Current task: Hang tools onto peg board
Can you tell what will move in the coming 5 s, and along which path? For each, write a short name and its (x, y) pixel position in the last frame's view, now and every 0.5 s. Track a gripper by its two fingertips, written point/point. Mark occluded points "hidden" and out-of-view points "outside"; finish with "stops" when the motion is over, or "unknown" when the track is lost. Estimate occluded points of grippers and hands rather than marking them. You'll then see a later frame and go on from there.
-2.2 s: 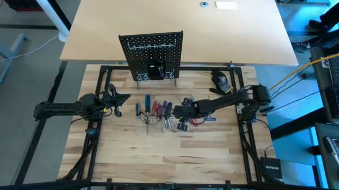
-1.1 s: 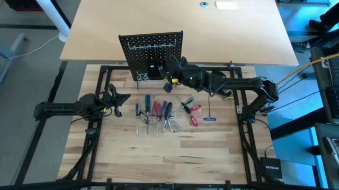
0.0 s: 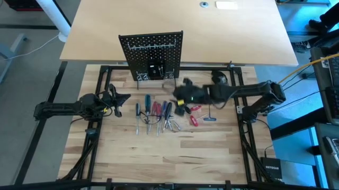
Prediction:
slim metal extension bar: (176, 126) (176, 126) hidden hidden hidden hidden hidden hidden hidden (156, 70) (154, 67)
robot's right gripper: (170, 101)/(172, 94) (174, 123)/(177, 116) (176, 128)/(178, 122) (176, 126)/(178, 121) (176, 124)/(177, 122) (177, 123)/(177, 122) (178, 121)/(179, 120) (176, 112)/(176, 111) (165, 90)/(166, 88) (160, 70)/(161, 68) (157, 69)/(158, 67)

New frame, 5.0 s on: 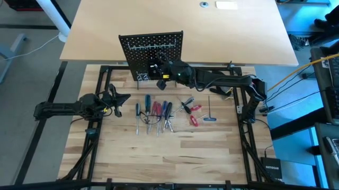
robot's right gripper: (157, 69)/(158, 67) (158, 68)/(160, 66) (157, 75)/(161, 70) (168, 103)/(169, 97) (176, 111)/(177, 106) (181, 115)/(181, 109) (180, 114)/(181, 109) (180, 114)/(180, 109) (181, 113)/(181, 109) (182, 111)/(182, 107) (183, 113)/(183, 108)

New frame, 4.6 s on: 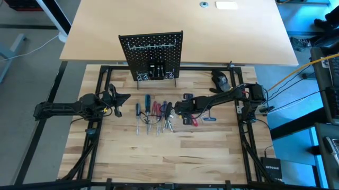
robot's right gripper: (183, 112)/(184, 107) (183, 113)/(183, 108) (182, 114)/(182, 109) (182, 113)/(182, 111) (182, 112)/(182, 110) (176, 107)/(176, 105) (162, 95)/(163, 93) (156, 71)/(157, 68) (156, 66)/(158, 62) (157, 79)/(159, 72) (167, 118)/(166, 112)

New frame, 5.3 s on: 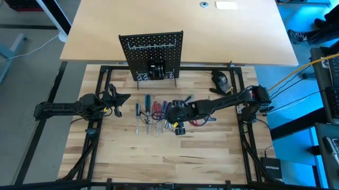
chrome socket adapter: hidden hidden (171, 116) (171, 116) (171, 116) (171, 116) hidden (169, 106) (168, 94) (166, 82) (164, 75)
robot's right gripper: (170, 123)/(170, 117) (170, 122)/(171, 116) (172, 119)/(173, 114) (171, 119)/(173, 114) (171, 119)/(172, 113) (172, 116)/(172, 114) (171, 115)/(171, 113) (170, 109)/(171, 106) (169, 96)/(171, 94) (166, 84)/(168, 82) (166, 71)/(168, 69)

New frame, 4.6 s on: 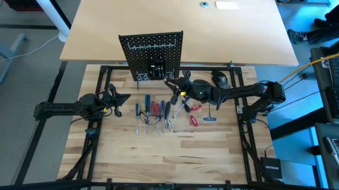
chrome socket adapter: (166, 79) (164, 75) (161, 70) (160, 67) stops
robot's right gripper: (165, 82)/(166, 80) (166, 71)/(167, 68) (159, 70)/(161, 68) (160, 69)/(163, 65) (160, 81)/(164, 75) (166, 115)/(167, 108) (170, 129)/(172, 122) (169, 129)/(171, 123) (171, 128)/(173, 122) (173, 127)/(175, 122) (176, 125)/(176, 124)

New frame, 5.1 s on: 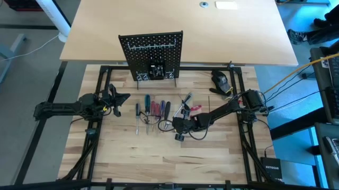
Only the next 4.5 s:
thick metal extension bar: (171, 125) hidden (171, 112) (161, 91) (157, 72) (159, 71) stops
robot's right gripper: (176, 125)/(176, 123) (174, 120)/(175, 119) (171, 112)/(172, 111) (162, 93)/(162, 92) (159, 72)/(160, 71) (159, 69)/(162, 67) (160, 95)/(162, 90) (165, 128)/(165, 121) (166, 130)/(168, 122) (165, 132)/(167, 124)

